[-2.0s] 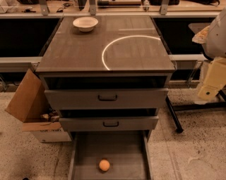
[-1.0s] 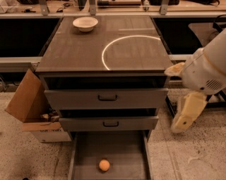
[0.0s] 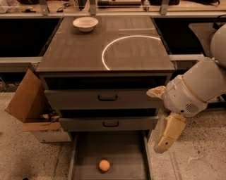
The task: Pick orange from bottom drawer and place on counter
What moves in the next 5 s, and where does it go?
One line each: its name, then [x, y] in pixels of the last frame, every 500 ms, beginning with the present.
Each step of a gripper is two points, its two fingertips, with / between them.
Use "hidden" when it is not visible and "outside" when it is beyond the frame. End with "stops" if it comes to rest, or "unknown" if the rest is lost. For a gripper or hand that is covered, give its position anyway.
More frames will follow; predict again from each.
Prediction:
robot gripper with yellow fingers: [147, 93]/[157, 151] [138, 113]/[142, 169] [131, 127]/[130, 179] [129, 131]/[127, 179] [123, 142]/[123, 179] [119, 150]/[117, 179] [119, 150]/[117, 179] [118, 152]/[115, 179] [118, 150]/[113, 179] [116, 148]/[109, 178] [114, 147]/[108, 177]

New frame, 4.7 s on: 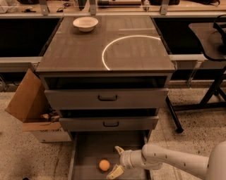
orange: [104, 165] [104, 165] [104, 165] [104, 165] [104, 165] [104, 165] [104, 163] [104, 162] [107, 161] [116, 151] [121, 145]
robot gripper with yellow fingers: [115, 147]/[108, 178] [113, 146]/[109, 177] [111, 146]/[110, 176] [108, 146]/[107, 176] [106, 146]/[106, 176] [104, 147]/[104, 176] [102, 151]/[102, 172] [102, 156]/[101, 169] [103, 155]/[103, 168] [113, 144]/[113, 157] [118, 139]/[118, 152]

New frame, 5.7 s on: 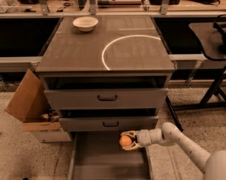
orange: [125, 141] [129, 138] [138, 130] [145, 123] [148, 115] [159, 95] [167, 72] [165, 70] [158, 64] [149, 55] [139, 46]
robot gripper with yellow fingers: [121, 134]/[123, 148] [125, 131]/[126, 146] [133, 122]/[135, 138] [139, 115]/[142, 132] [143, 106]/[145, 124] [153, 86]/[154, 105] [161, 62]/[162, 82] [158, 60]/[159, 80] [152, 54]/[152, 73] [143, 46]/[143, 63] [135, 38]/[134, 53]

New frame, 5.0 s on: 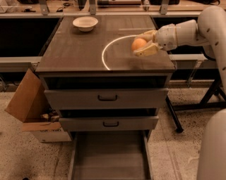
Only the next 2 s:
orange: [139, 46] [135, 46] [131, 45] [130, 45] [126, 48]
robot gripper with yellow fingers: [135, 38]/[134, 53] [132, 38]/[130, 53] [129, 39]/[126, 52] [131, 34]/[126, 51] [138, 27]/[129, 54]

